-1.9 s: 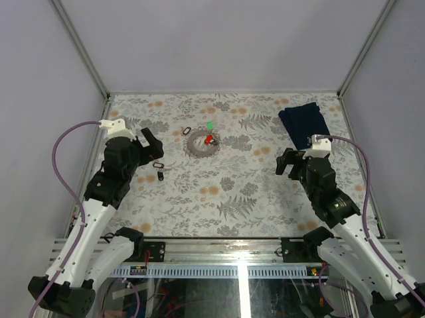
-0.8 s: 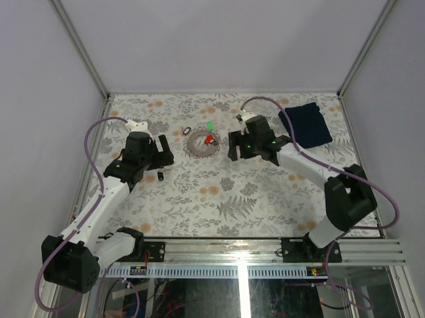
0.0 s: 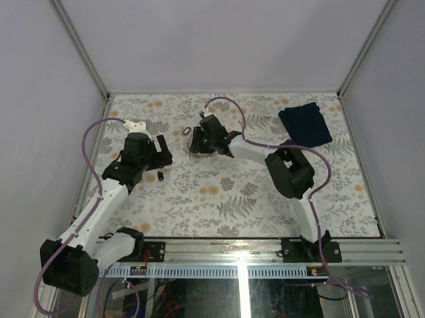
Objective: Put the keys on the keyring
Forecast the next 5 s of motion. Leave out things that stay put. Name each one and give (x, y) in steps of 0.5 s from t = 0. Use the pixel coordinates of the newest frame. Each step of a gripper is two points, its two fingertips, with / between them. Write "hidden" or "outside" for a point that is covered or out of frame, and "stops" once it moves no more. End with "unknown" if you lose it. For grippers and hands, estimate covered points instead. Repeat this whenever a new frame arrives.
large metal keyring with coloured tags: (202, 142) (202, 142) (202, 142) (200, 147) (200, 156) (217, 177) (224, 187) stops
robot's left gripper: (150, 159)/(170, 154) (150, 159)/(170, 154) (150, 159)/(169, 154) (149, 158)/(169, 153) (161, 157)/(181, 154) (195, 158)/(212, 167) (210, 159)/(221, 172) (220, 167)/(225, 177) (224, 172)/(226, 179) (225, 175)/(227, 180) (227, 178)/(227, 178)
robot's right gripper: (191, 151)/(198, 151) (188, 152)/(196, 152) (188, 152)/(193, 152) (193, 154)/(193, 154) (211, 158)/(211, 158) (226, 162)/(226, 162) (227, 169)/(227, 169) (225, 167)/(225, 167) (224, 171)/(224, 171) (223, 174)/(223, 174) (224, 176)/(224, 176)

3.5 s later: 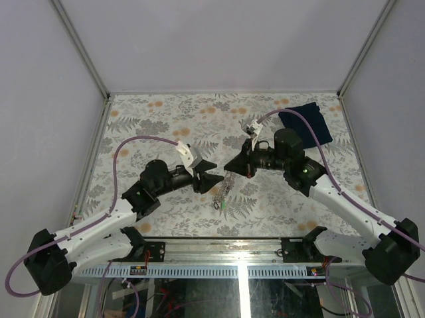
robot's left gripper: (219, 166)/(225, 176) (223, 171)/(227, 180) (225, 175)/(227, 180) (227, 178)/(227, 178) (222, 179)/(222, 179) stops
robot's right gripper: (225, 167)/(225, 167) (224, 171)/(224, 171) (223, 173)/(223, 173) (223, 176)/(223, 176) (234, 170)/(237, 158) (234, 179)/(235, 172) (229, 179)/(230, 168) (227, 170)/(229, 163) (230, 171)/(232, 164) (227, 184)/(227, 179) (223, 186)/(223, 180)

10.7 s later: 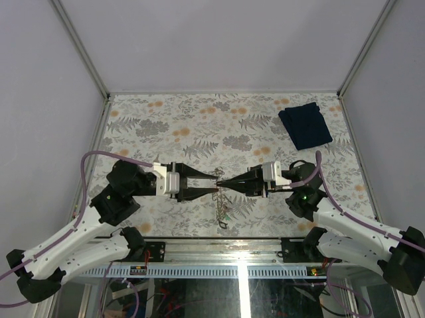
robot's left gripper: (220, 179)/(220, 188) (220, 181)/(220, 187) (221, 183)/(221, 185) (220, 185)/(220, 185) (215, 182)/(215, 182) (213, 178)/(213, 178) (213, 178)/(213, 178) (212, 178)/(212, 179) (206, 176)/(206, 186) (209, 177)/(209, 183) (212, 178)/(212, 185)
robot's right gripper: (217, 183)/(217, 183) (219, 183)/(219, 183) (219, 184)/(219, 184) (223, 188)/(223, 182) (224, 187)/(223, 181) (217, 184)/(216, 177) (212, 182)/(212, 176) (212, 179)/(212, 179) stops

